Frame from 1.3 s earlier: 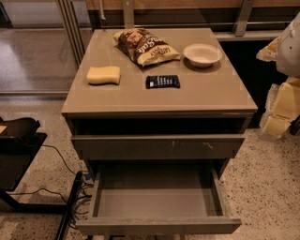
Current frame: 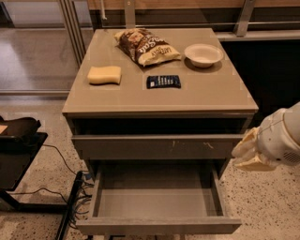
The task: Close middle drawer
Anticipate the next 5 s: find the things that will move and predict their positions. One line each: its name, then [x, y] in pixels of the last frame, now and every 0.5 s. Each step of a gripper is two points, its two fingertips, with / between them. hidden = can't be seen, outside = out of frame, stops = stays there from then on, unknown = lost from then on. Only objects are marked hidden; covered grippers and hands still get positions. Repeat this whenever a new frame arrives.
robot gripper: [232, 154]/[235, 165] [233, 158]/[234, 163] [225, 170]/[227, 174] [213, 196]/[215, 200] [205, 217]/[207, 221] [205, 219]/[206, 222] [205, 224]/[206, 227] [202, 226]/[203, 229] [200, 228]/[202, 232] [199, 229]/[201, 234] [200, 227]/[202, 238]

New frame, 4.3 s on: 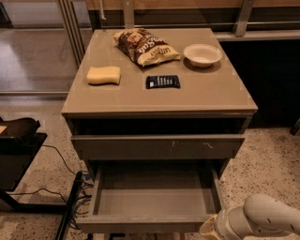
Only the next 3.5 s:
grey wooden drawer: [157, 198] [157, 197] [157, 197] [156, 185] [156, 179] [157, 178] [156, 176] [156, 170]
robot gripper: [199, 230]/[201, 233] [200, 228]/[202, 236] [201, 226]/[203, 238] [201, 211]/[204, 238] [196, 204]/[197, 223] [191, 201]/[192, 205] [194, 197]/[191, 213] [196, 188]/[194, 221]

